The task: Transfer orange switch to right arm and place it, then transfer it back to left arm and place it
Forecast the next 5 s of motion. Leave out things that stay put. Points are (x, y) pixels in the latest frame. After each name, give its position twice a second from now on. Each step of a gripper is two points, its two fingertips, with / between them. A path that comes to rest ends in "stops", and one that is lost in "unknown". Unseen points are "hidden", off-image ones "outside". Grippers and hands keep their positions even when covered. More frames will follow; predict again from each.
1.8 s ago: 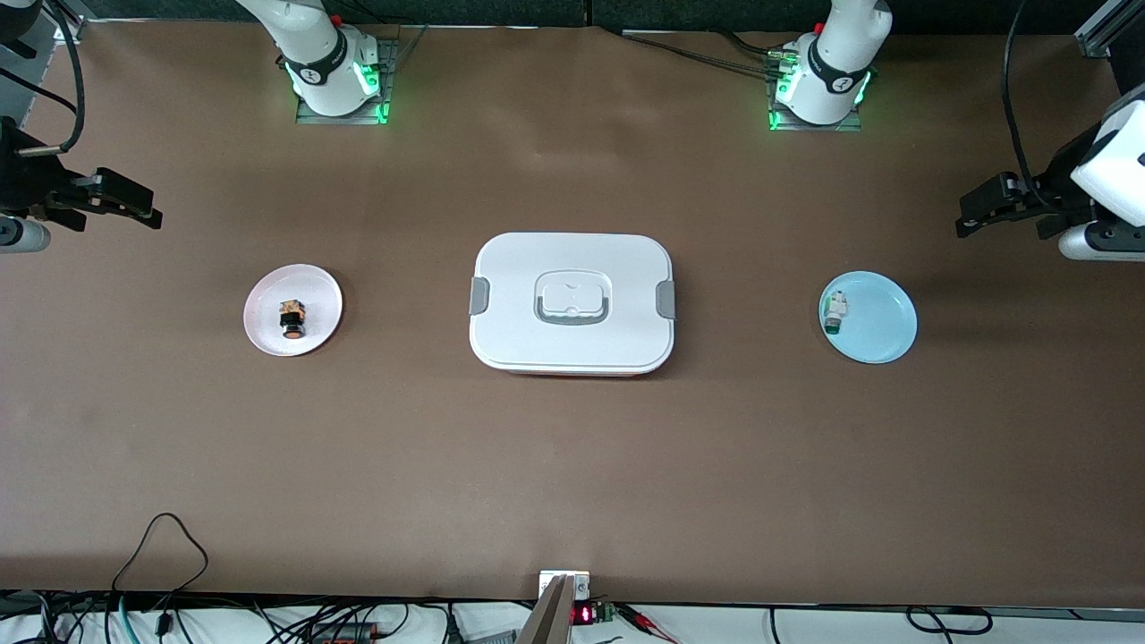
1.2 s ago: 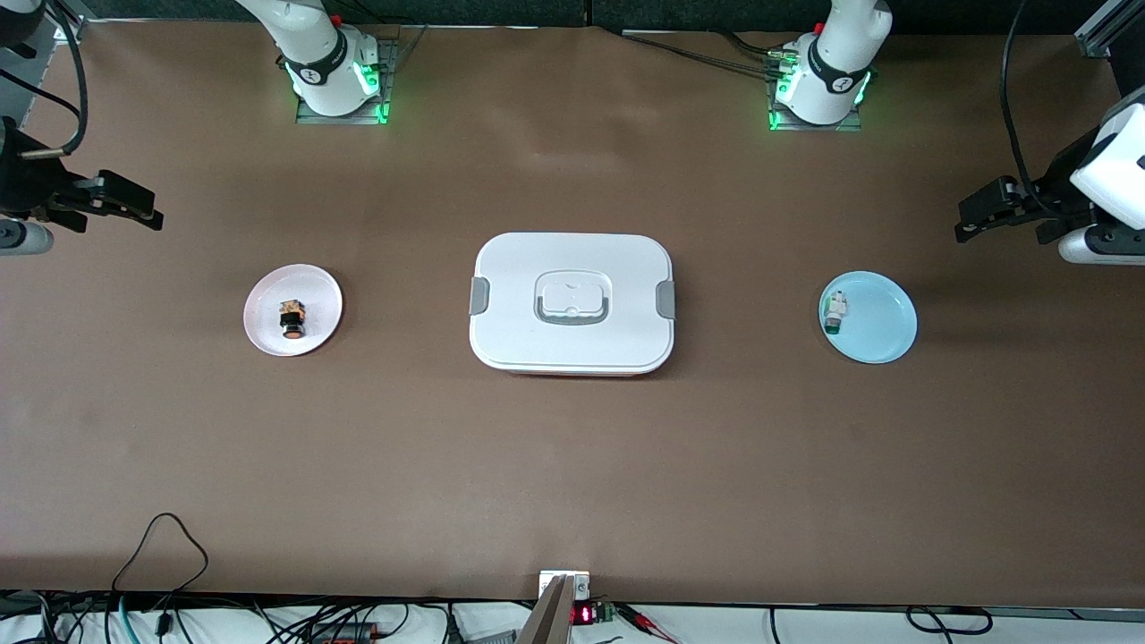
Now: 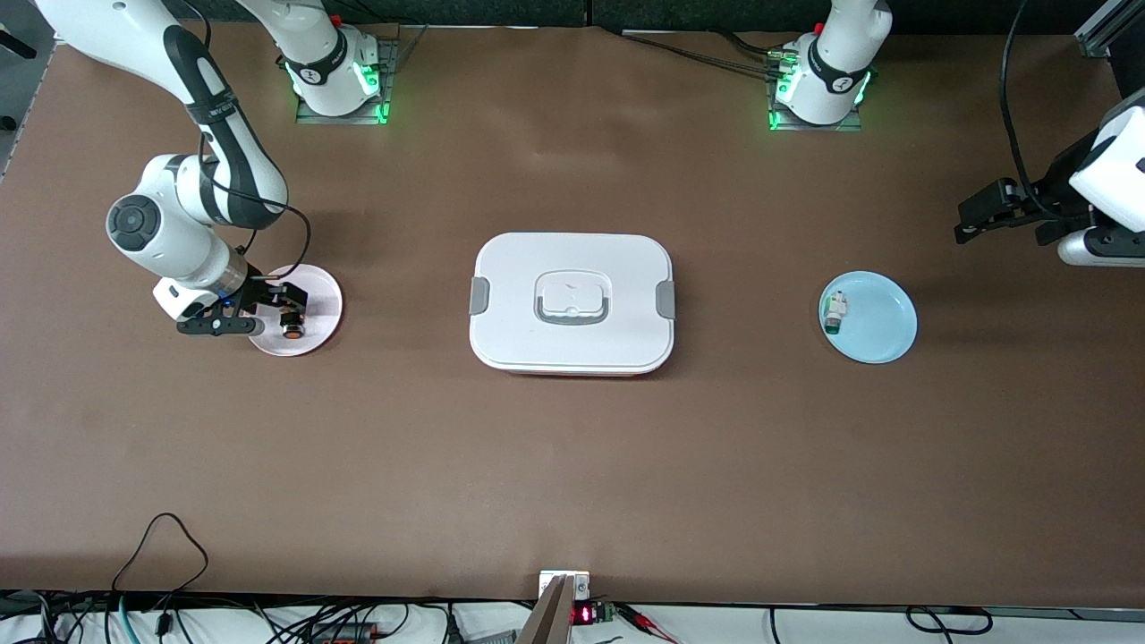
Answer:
orange and black switch: (292, 318) (292, 318) (292, 318) (292, 318) (292, 318) (292, 318) (292, 318) (292, 318) (292, 318) (292, 318) (320, 314)
robot's right gripper: (255, 310)/(300, 309) (258, 311)/(303, 309) (265, 314)/(309, 294) (272, 326)/(296, 285) (282, 346)/(287, 304) (288, 340)/(289, 298) (289, 338)/(287, 296) (292, 337)/(290, 296) (294, 339)/(292, 298) (296, 336)/(294, 306) (309, 335)/(304, 304)

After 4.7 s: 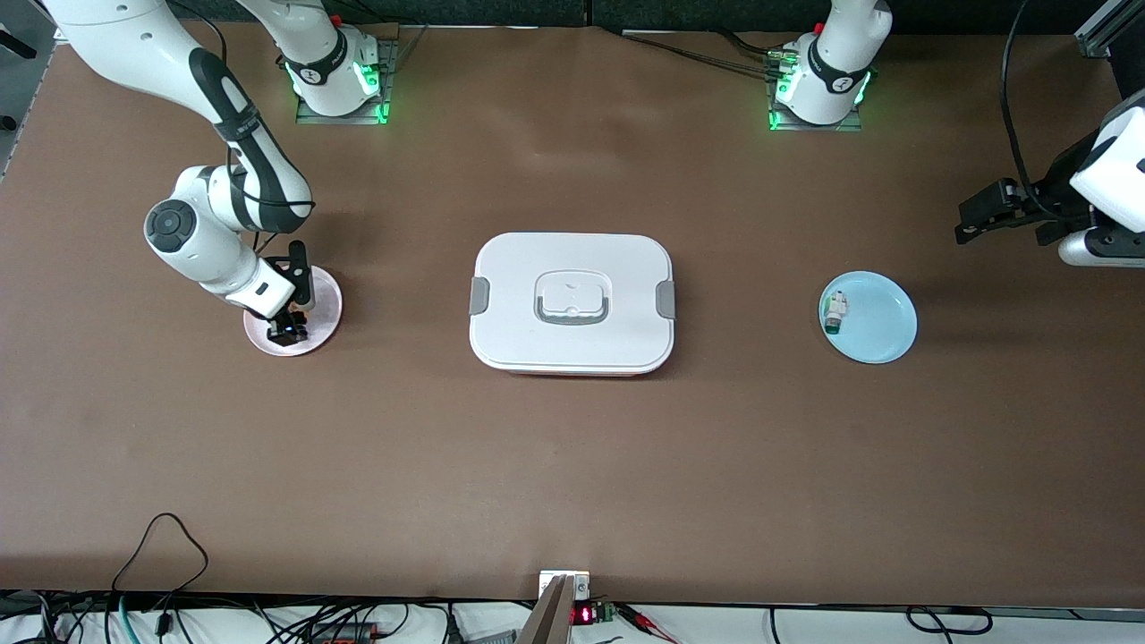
orange and black switch: (292, 318) (346, 311) (400, 303) (482, 280) (533, 252) (564, 238) (588, 237) (624, 240) (662, 198) (677, 183) (679, 181)
robot's left gripper: (959, 237)/(1034, 239) (959, 238)/(1034, 239) (959, 238)/(1033, 240) (959, 238)/(1033, 240) (959, 238)/(1033, 240) (894, 220)/(960, 229) (783, 199)/(814, 217) (768, 229)/(759, 233) (725, 239)/(710, 235) (688, 223)/(678, 217) (727, 185)/(712, 182)
robot's right gripper: (301, 337)/(297, 307) (323, 332)/(320, 300) (405, 328)/(408, 290) (487, 305)/(497, 260) (535, 281)/(551, 232) (564, 271)/(581, 218) (589, 270)/(609, 214) (624, 274)/(644, 217) (663, 234)/(680, 176) (683, 213)/(699, 154) (684, 211)/(701, 152)

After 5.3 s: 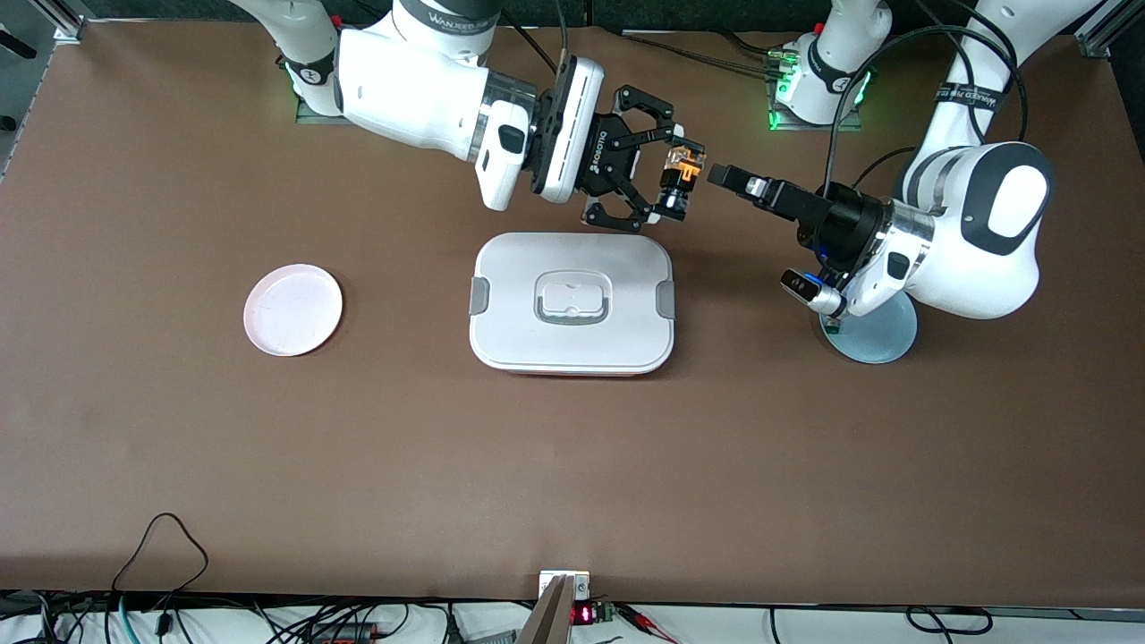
orange and black switch: (678, 182) (668, 193) (667, 193) (669, 191) (669, 190) (670, 189) (671, 188) (671, 189) (698, 205) (743, 228) (799, 254)
robot's left gripper: (722, 174)/(709, 172) (688, 177)/(675, 173) (681, 181)/(668, 175) (671, 174)/(664, 171) (671, 171)/(665, 169) (672, 171)/(666, 168) (672, 169)/(666, 165) (668, 172)/(666, 170) (690, 178)/(703, 188) (741, 207)/(756, 225) (804, 233)/(815, 255)
robot's right gripper: (682, 213)/(700, 154) (673, 224)/(692, 164) (674, 224)/(692, 164) (674, 223)/(694, 163) (675, 222)/(695, 161) (675, 222)/(695, 160) (663, 230)/(691, 148) (578, 245)/(611, 156) (417, 308)/(449, 227) (260, 341)/(292, 274) (156, 336)/(206, 292)

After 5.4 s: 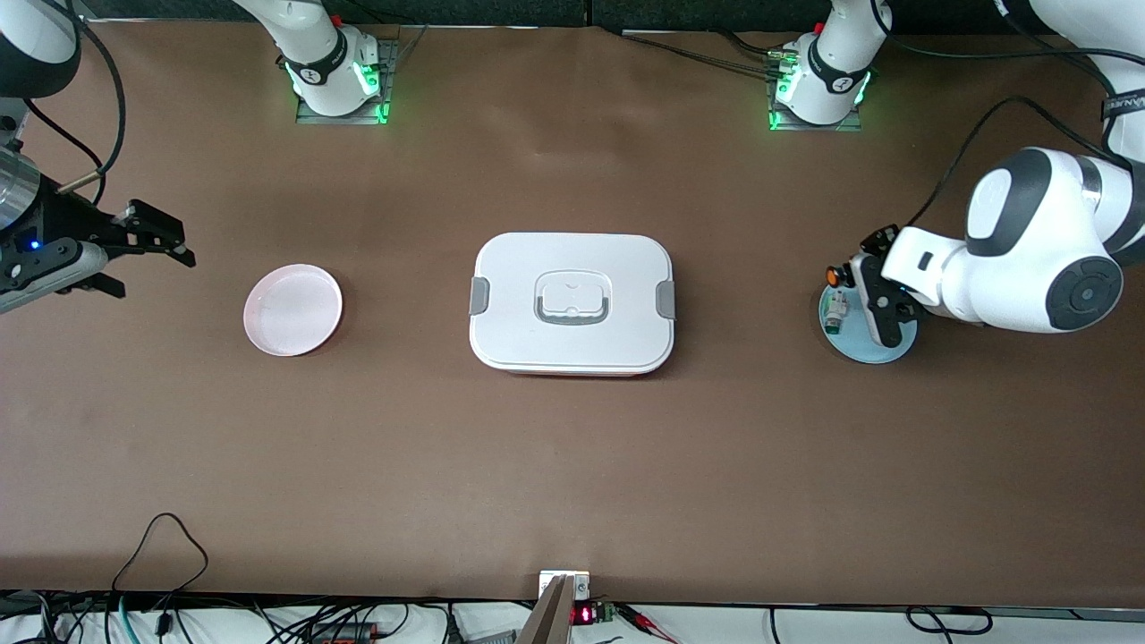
orange and black switch: (844, 276) (859, 289) (873, 303) (885, 319) stops
robot's left gripper: (856, 259)/(863, 282) (877, 279)/(882, 301) (889, 290)/(894, 312) (897, 311)/(901, 332) (885, 315)/(889, 335) (890, 313)/(894, 334) (889, 312)/(893, 332) (890, 300)/(899, 343) (903, 295)/(919, 340) (932, 283)/(964, 329) (969, 265)/(1019, 305)
robot's right gripper: (126, 292)/(190, 263) (111, 265)/(180, 249) (114, 279)/(185, 268) (102, 278)/(173, 270) (101, 279)/(172, 270) (105, 272)/(175, 264) (108, 255)/(177, 247) stops

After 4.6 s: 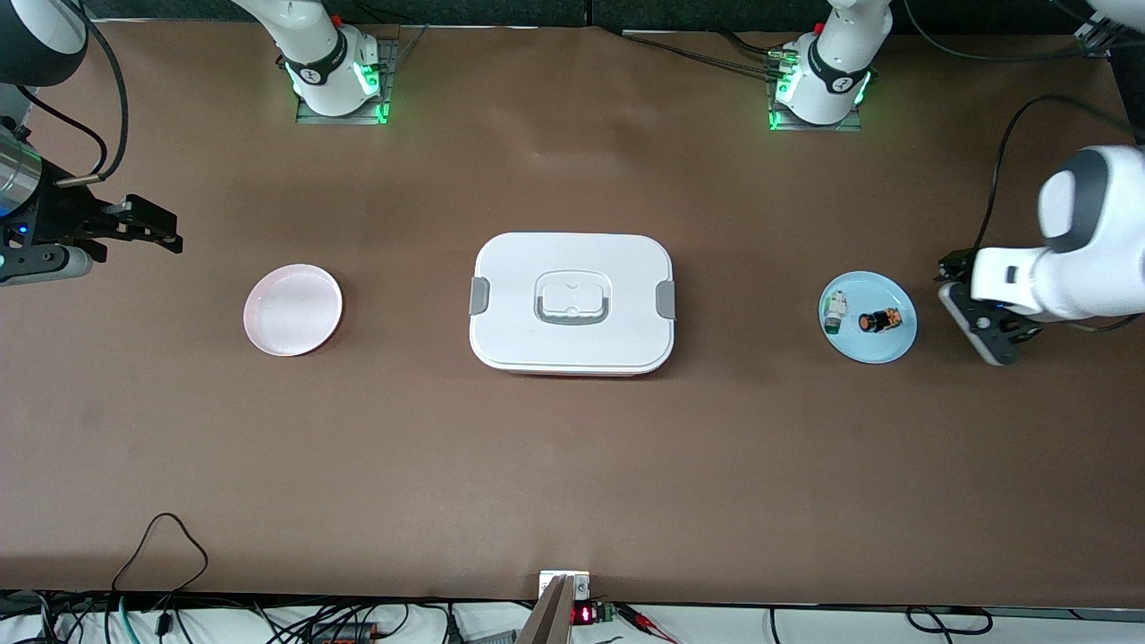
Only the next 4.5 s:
robot's left gripper: (939, 280)/(973, 325) (970, 265)/(1024, 303) (978, 255)/(1039, 279) (980, 239)/(1045, 259) (966, 206)/(1043, 222) (972, 195)/(1050, 210) (975, 193)/(1051, 205) (996, 190)/(1073, 200) stops

